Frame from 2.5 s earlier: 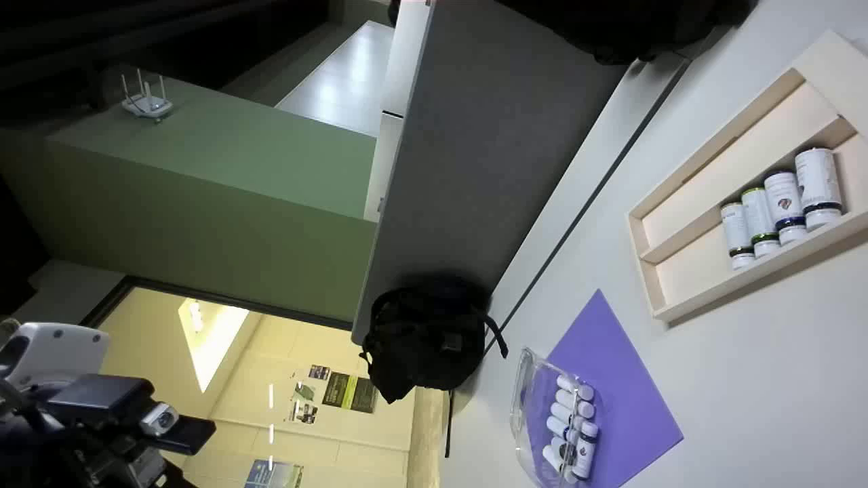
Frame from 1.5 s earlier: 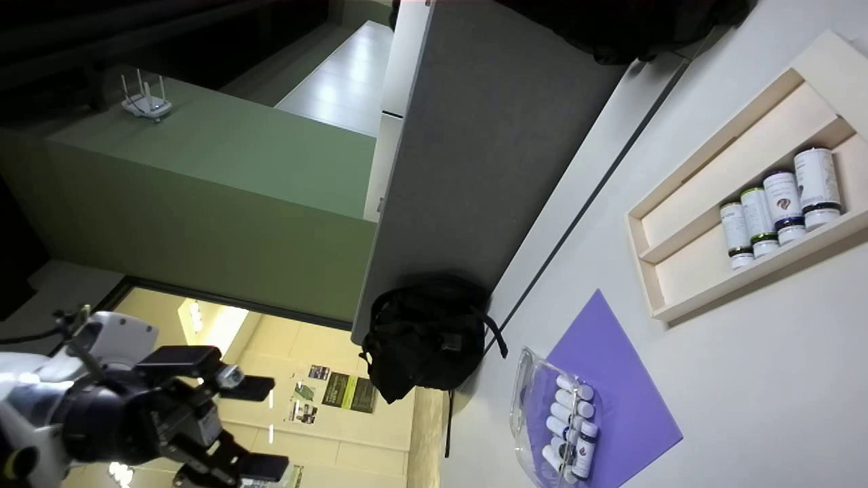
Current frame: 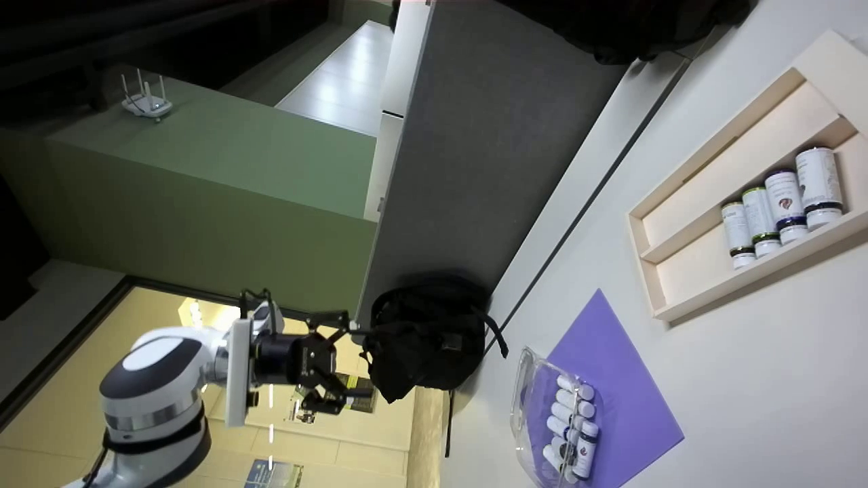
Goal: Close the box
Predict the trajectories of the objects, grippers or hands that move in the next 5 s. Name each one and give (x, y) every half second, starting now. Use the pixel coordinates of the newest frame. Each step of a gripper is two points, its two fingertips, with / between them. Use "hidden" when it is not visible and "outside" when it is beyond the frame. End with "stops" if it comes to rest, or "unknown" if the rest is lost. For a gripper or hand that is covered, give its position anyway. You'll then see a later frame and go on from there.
gripper: (373, 332)/(371, 389) (377, 241)/(362, 295) (378, 244)/(363, 297) (378, 244)/(363, 297) (389, 238)/(375, 288) (455, 259)/(435, 298) (503, 308)/(475, 338) (531, 334)/(498, 358) (531, 336)/(496, 358) (537, 340)/(503, 362) (542, 347)/(507, 368)

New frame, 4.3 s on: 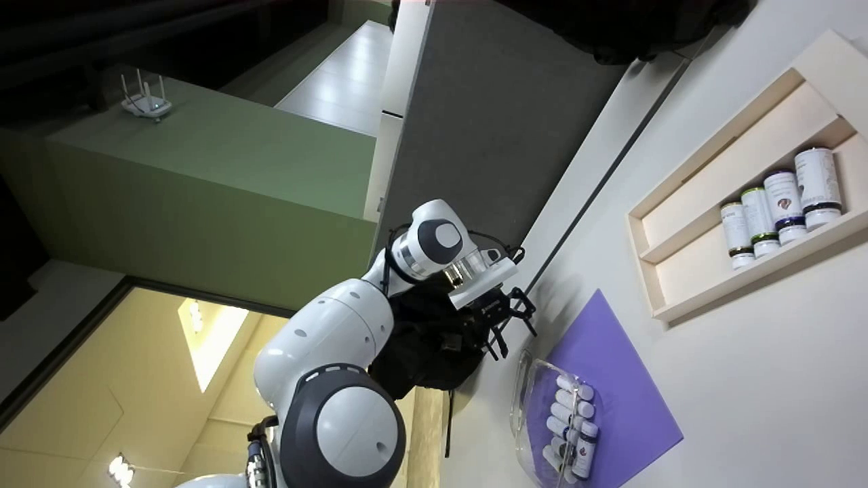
clear plastic hinged box with small bottles: (555, 420) (555, 420) (555, 420) (555, 420) (547, 420) (538, 419) (531, 421) (532, 423) (535, 418) (539, 412) (541, 409)
gripper: (533, 336)/(499, 358) (540, 343)/(505, 366) (543, 350)/(507, 371) (539, 354)/(502, 372) (521, 363)/(482, 374) (498, 368)/(459, 373) (487, 391)/(444, 392) (489, 387)/(442, 392) (500, 370)/(454, 383) (503, 365)/(457, 379) (489, 366)/(445, 377)

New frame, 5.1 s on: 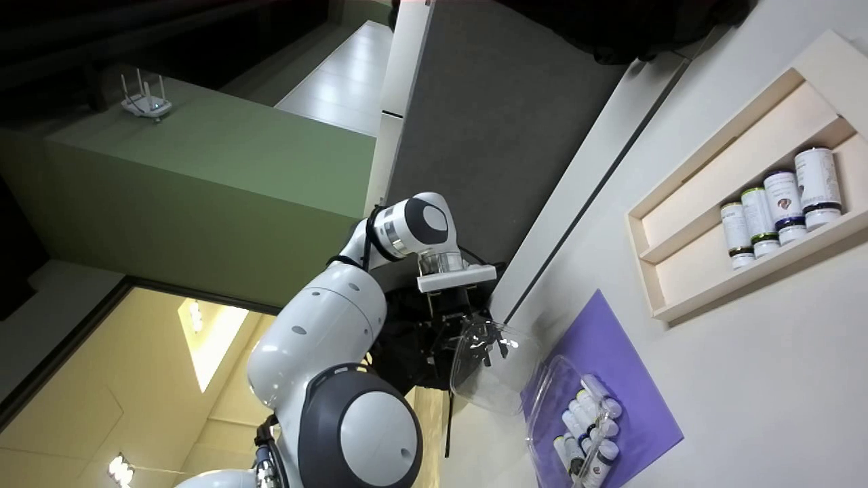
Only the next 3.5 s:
clear plastic hinged box with small bottles: (541, 409) (540, 411) (539, 413) (540, 415) (540, 416) (550, 419) (562, 422) (572, 426)
gripper: (487, 367)/(442, 378) (479, 369)/(431, 379) (472, 363)/(421, 375) (477, 370)/(425, 382) (477, 380)/(423, 393) (477, 380)/(424, 393) (503, 404)/(446, 412) (526, 424)/(466, 428)

